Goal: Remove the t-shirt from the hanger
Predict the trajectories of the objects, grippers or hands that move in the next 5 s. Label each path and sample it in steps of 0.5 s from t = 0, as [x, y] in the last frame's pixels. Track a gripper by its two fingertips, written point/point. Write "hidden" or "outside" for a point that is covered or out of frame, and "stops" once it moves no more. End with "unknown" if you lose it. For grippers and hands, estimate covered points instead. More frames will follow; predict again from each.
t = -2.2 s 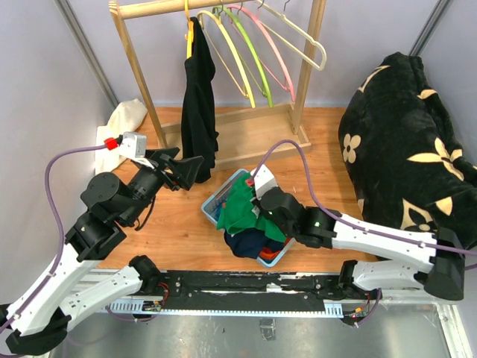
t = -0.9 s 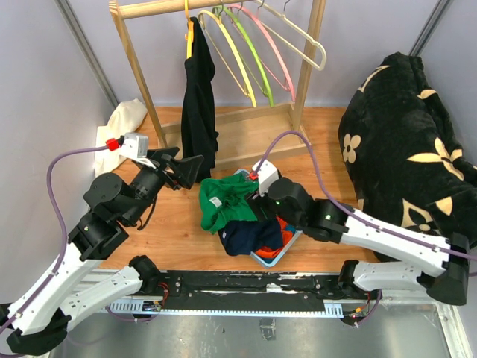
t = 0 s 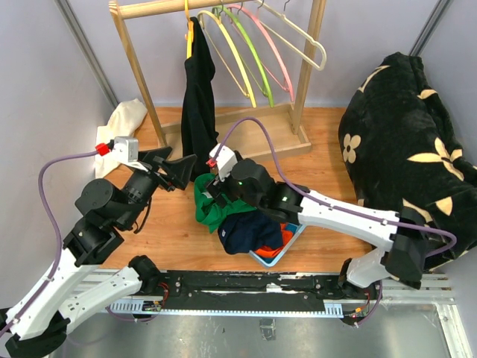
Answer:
green t-shirt: [225, 202] [226, 201] [247, 205] [258, 210] [255, 210] [255, 210] [254, 209] [253, 207] stops
robot's left gripper: [173, 148]/[196, 154] [172, 148]/[196, 154] [183, 145]/[206, 151] [193, 144]/[216, 151] [213, 152]/[233, 159] [234, 184]/[253, 191] [232, 192]/[251, 198] [229, 176]/[249, 185] [200, 169]/[220, 176] [172, 176]/[193, 178] [168, 179]/[190, 181]
robot's right gripper: [211, 188]/[228, 169] [230, 188]/[237, 181] [267, 198]/[268, 197] [274, 209]/[279, 206] [265, 207]/[270, 204] [267, 208]/[272, 204] [270, 207]/[276, 202] [271, 203]/[282, 195] [256, 161]/[272, 150] [207, 107]/[228, 95] [173, 85]/[193, 74]

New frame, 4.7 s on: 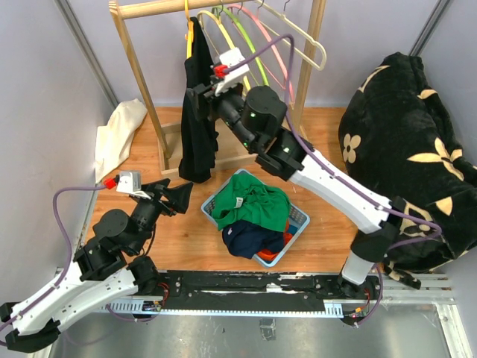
robot's right gripper: [187, 89]/[209, 77] [174, 84]/[194, 74] [186, 74]/[207, 67] [192, 80]/[208, 74] [199, 69]/[212, 65] [202, 65]/[212, 62] [200, 65]/[207, 63] [198, 68]/[208, 65] [201, 67]/[205, 66] [199, 66]/[203, 65] [197, 63]/[201, 61]

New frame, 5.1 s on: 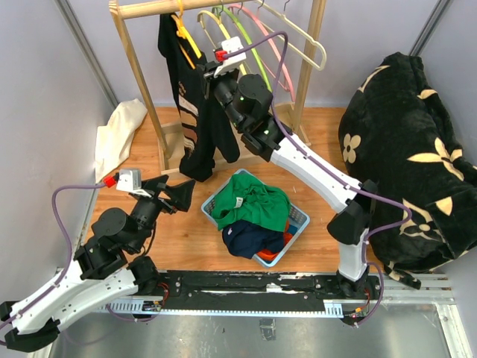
black printed t-shirt: [200, 101] [210, 105] [230, 121] [244, 136] [247, 140] stops
orange-yellow hanger: [188, 41] [196, 49] [221, 76] [245, 88] [248, 94] [247, 96] [244, 97] [241, 98] stops
robot's left gripper: [169, 175]/[194, 178] [174, 164]/[201, 167] [185, 129]/[216, 132] [203, 102]/[232, 105] [214, 89]/[237, 92] [221, 78]/[230, 78] [237, 84]/[237, 84] [229, 97]/[244, 105] [209, 89]/[230, 102] [224, 78]/[243, 91] [231, 74]/[244, 84]
robot's right gripper: [199, 64]/[203, 62] [212, 71]/[216, 69] [243, 108]/[247, 105] [272, 123]/[276, 121] [275, 128]/[279, 125] [274, 130]/[278, 127] [274, 129]/[278, 126] [268, 127]/[272, 124] stops

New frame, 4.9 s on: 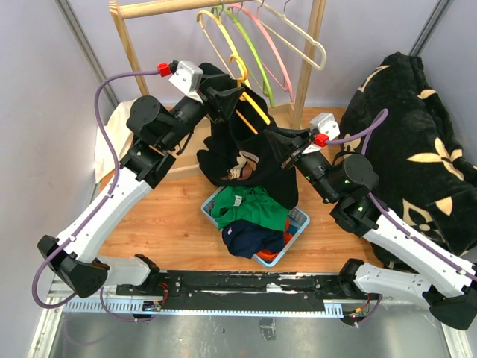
black printed t-shirt: [244, 141] [244, 141] [244, 141] [244, 143] [241, 137] [241, 133] [241, 127] [238, 122] [234, 124] [227, 132] [224, 139]
orange-yellow hanger: [241, 99] [240, 100] [239, 100] [238, 101] [230, 86] [230, 79] [230, 68] [227, 60] [228, 60] [230, 76] [229, 91]
robot's left gripper: [229, 76]/[243, 87] [236, 76]/[247, 84] [241, 80]/[245, 83] [243, 83]/[243, 83] [235, 65]/[236, 65] [234, 57]/[235, 57] [229, 41]/[229, 41] [220, 30]/[221, 30] [216, 28]/[217, 28] [220, 44]/[220, 44] [225, 69]/[226, 69]
robot's right gripper: [266, 129]/[270, 126] [265, 130]/[269, 127] [265, 130]/[269, 127] [260, 134]/[276, 123] [279, 145]/[301, 129] [283, 155]/[295, 147] [293, 152]/[295, 150] [291, 150]/[292, 149] [287, 150]/[288, 150] [284, 154]/[304, 142] [293, 145]/[316, 128]

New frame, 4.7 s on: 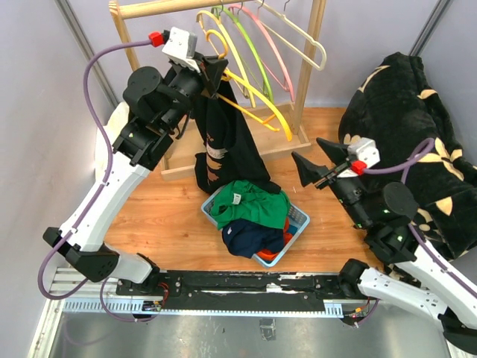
black printed t-shirt: [224, 136] [224, 140] [224, 142] [224, 142] [224, 142] [225, 142] [227, 139] [229, 137] [229, 130] [227, 118] [225, 107]
orange-yellow hanger: [231, 86] [228, 95] [227, 102] [228, 103] [227, 103] [230, 103] [238, 102] [245, 101] [262, 103] [293, 108] [323, 110]
robot's left gripper: [225, 58]/[226, 59] [225, 73]/[226, 73] [229, 78]/[230, 78] [232, 80]/[233, 80] [231, 79]/[232, 80] [224, 76]/[236, 82] [206, 85]/[228, 94] [224, 92]/[233, 96] [219, 74]/[219, 74] [221, 56]/[221, 56] [220, 48]/[221, 48]
robot's right gripper: [293, 151]/[315, 137] [280, 135]/[302, 118] [255, 128]/[274, 114] [256, 126]/[269, 116] [260, 122]/[264, 119] [264, 124]/[267, 122] [268, 122]/[272, 120] [273, 123]/[276, 121] [295, 131]/[298, 128] [323, 148]/[327, 145] [348, 152]/[352, 150]

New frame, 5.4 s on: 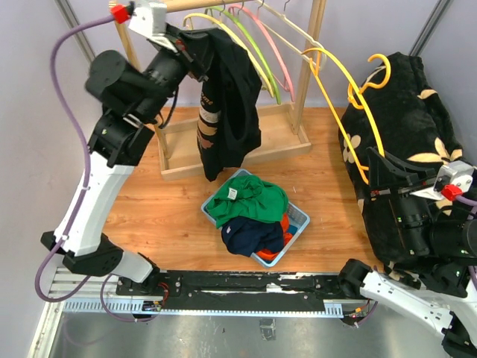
black printed t-shirt: [227, 101] [226, 113] [258, 149] [272, 182] [277, 207] [256, 212] [257, 216] [263, 216] [268, 215] stops
orange-yellow hanger: [346, 107] [342, 107] [340, 107] [336, 107] [335, 108] [328, 110] [317, 114] [316, 113] [321, 111] stops
robot's left gripper: [221, 32]/[221, 32] [220, 4]/[221, 4] [279, 74]/[279, 74] [317, 146]/[318, 146] [287, 172]/[287, 172] [230, 177]/[231, 177] [237, 196]/[237, 196] [262, 203]/[262, 203] [264, 202]/[266, 203] [256, 197]/[274, 208] [249, 188]/[269, 201]
robot's right gripper: [370, 146]/[373, 145] [365, 144]/[368, 143] [362, 143]/[366, 142] [358, 142]/[362, 142] [358, 144]/[362, 143] [344, 141]/[348, 140] [333, 140]/[337, 139] [332, 139]/[336, 138] [340, 140]/[344, 139] [337, 140]/[341, 139] [339, 136]/[343, 135]

